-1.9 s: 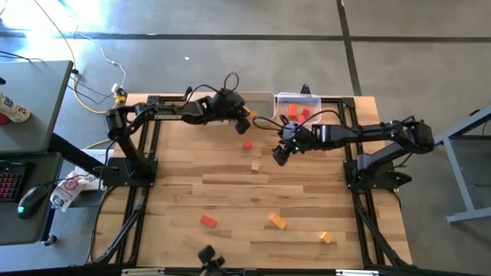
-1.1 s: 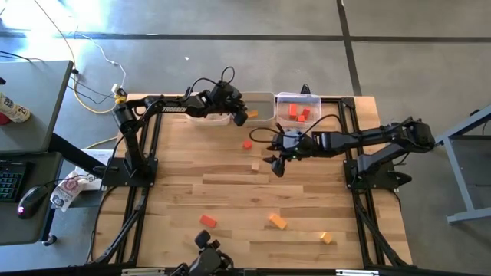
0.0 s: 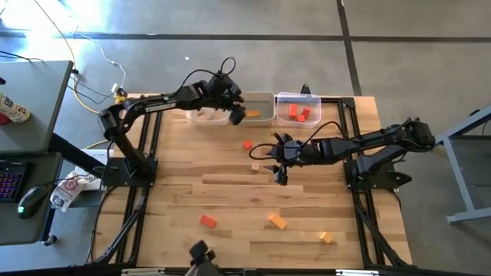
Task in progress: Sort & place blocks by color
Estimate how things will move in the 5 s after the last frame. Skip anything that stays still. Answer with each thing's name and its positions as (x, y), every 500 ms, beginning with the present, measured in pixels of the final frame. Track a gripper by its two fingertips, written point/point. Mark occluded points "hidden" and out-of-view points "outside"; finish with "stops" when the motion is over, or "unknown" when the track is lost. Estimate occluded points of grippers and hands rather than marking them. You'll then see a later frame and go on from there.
small natural wood block: (255, 166) (255, 166) (255, 166) (255, 166) (255, 166) (255, 166) (253, 163) (246, 155) (243, 148) (241, 143) (239, 141)
robot's left gripper: (239, 101)/(245, 109) (213, 123)/(217, 132) (211, 141)/(216, 150) (214, 146)/(219, 155) (215, 146)/(219, 155) (217, 145)/(222, 153) (225, 145)/(230, 151) (230, 144)/(235, 149) (238, 141)/(242, 146) stops
robot's right gripper: (265, 167)/(266, 155) (258, 168)/(260, 157) (256, 174)/(258, 163) (255, 170)/(257, 160) (255, 172)/(257, 163) (256, 171)/(257, 167) (254, 167)/(254, 162) (246, 158)/(246, 153) (243, 150)/(244, 145) (240, 147)/(241, 142) (240, 145)/(241, 140)

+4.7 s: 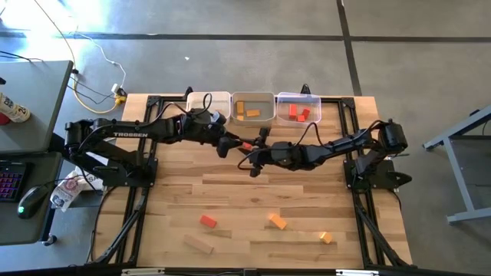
small natural wood block: (239, 142) (239, 140) (235, 133) hidden hidden hidden hidden hidden (198, 110) stops
robot's left gripper: (239, 138)/(242, 143) (240, 142)/(241, 144) (235, 135)/(236, 136) (214, 117)/(215, 118) (207, 113)/(209, 114) (204, 112)/(208, 115) (206, 119)/(211, 126) (216, 154)/(217, 163) (213, 182)/(212, 192) (211, 199)/(209, 210) (208, 210)/(206, 221)
robot's right gripper: (239, 147)/(240, 142) (240, 145)/(241, 140) (242, 145)/(245, 134) (245, 148)/(249, 138) (244, 155)/(248, 144) (246, 158)/(249, 147) stops

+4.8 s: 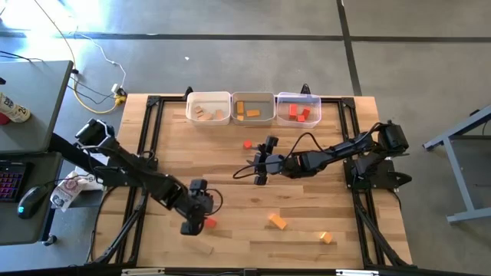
long red block: (208, 222) (208, 222) (209, 222) (209, 222) hidden (224, 194) (235, 181) (243, 171) (247, 164) (249, 161) (254, 154)
robot's left gripper: (209, 206)/(207, 217) (208, 214)/(206, 224) (206, 215)/(204, 225) (207, 215)/(204, 224) (210, 211)/(209, 216) (220, 190)/(219, 195) (233, 174)/(233, 179) (239, 166)/(240, 171) (245, 160)/(245, 165) (246, 158)/(246, 163) (244, 152)/(245, 161)
robot's right gripper: (248, 160)/(251, 149) (248, 160)/(251, 149) (248, 160)/(251, 149) (248, 160)/(251, 149) (246, 170)/(248, 159) (245, 180)/(247, 170) (244, 176)/(248, 167) (244, 172)/(249, 165) (246, 169)/(251, 162) (249, 166)/(249, 164) (256, 159)/(257, 158)

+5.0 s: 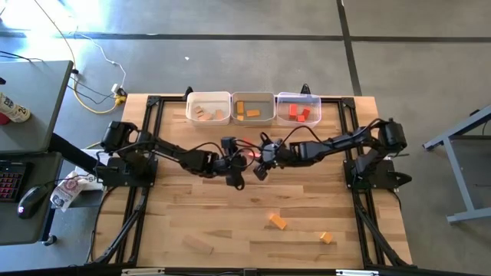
long red block: (254, 154) hidden hidden (291, 111) (288, 109) (282, 115) stops
robot's right gripper: (256, 159)/(257, 158) (270, 140)/(271, 139) (287, 120)/(289, 119) (294, 110)/(296, 110) (288, 113)/(290, 112) (287, 111)/(292, 109) (284, 135)/(288, 131) (291, 164)/(295, 159) (306, 181)/(311, 176) (318, 199)/(323, 192) (325, 218)/(333, 208)

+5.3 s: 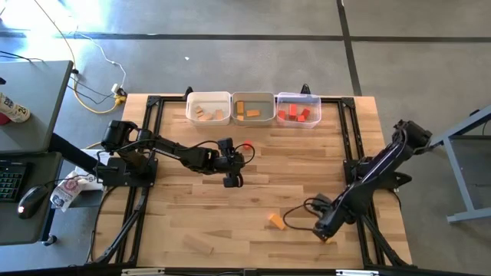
small orange block: (326, 238) hidden hidden hidden hidden (287, 193) (277, 173) (270, 162) (267, 159) stops
robot's left gripper: (239, 155)/(241, 165) (240, 156)/(241, 166) (240, 156)/(241, 166) (240, 156)/(242, 166) (251, 157)/(251, 167) (258, 158)/(257, 168) (265, 159)/(265, 170) (268, 157)/(268, 168) (269, 155)/(270, 166) (269, 156)/(270, 164) (269, 153)/(269, 159)
robot's right gripper: (323, 228)/(331, 219) (323, 239)/(331, 231) (322, 243)/(330, 234) (324, 239)/(328, 236) (305, 223)/(308, 219) (289, 198)/(291, 194) (277, 178)/(278, 174) (270, 166)/(271, 162) (267, 163)/(268, 159) (267, 163)/(268, 159) (266, 162)/(269, 154)

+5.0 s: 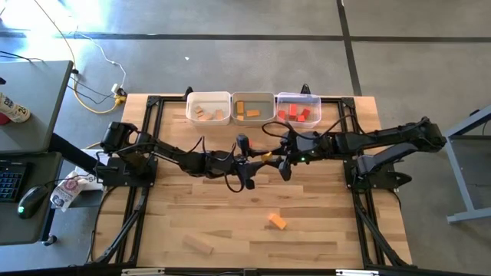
small orange block: (266, 156) (260, 141) (250, 117) (246, 109) (246, 106) (253, 111) (260, 117) stops
robot's left gripper: (269, 153)/(269, 159) (263, 139)/(264, 144) (249, 115)/(251, 120) (245, 104)/(247, 109) (245, 104)/(247, 109) (244, 103)/(247, 110) (235, 106)/(238, 115) (226, 128)/(228, 138) (221, 167)/(218, 178) (210, 195)/(205, 206) (201, 211)/(197, 221)
robot's right gripper: (266, 162)/(269, 154) (267, 156)/(271, 148) (268, 146)/(272, 137) (266, 142)/(271, 134) (260, 147)/(266, 139) (260, 151)/(266, 143) (260, 157)/(265, 148) stops

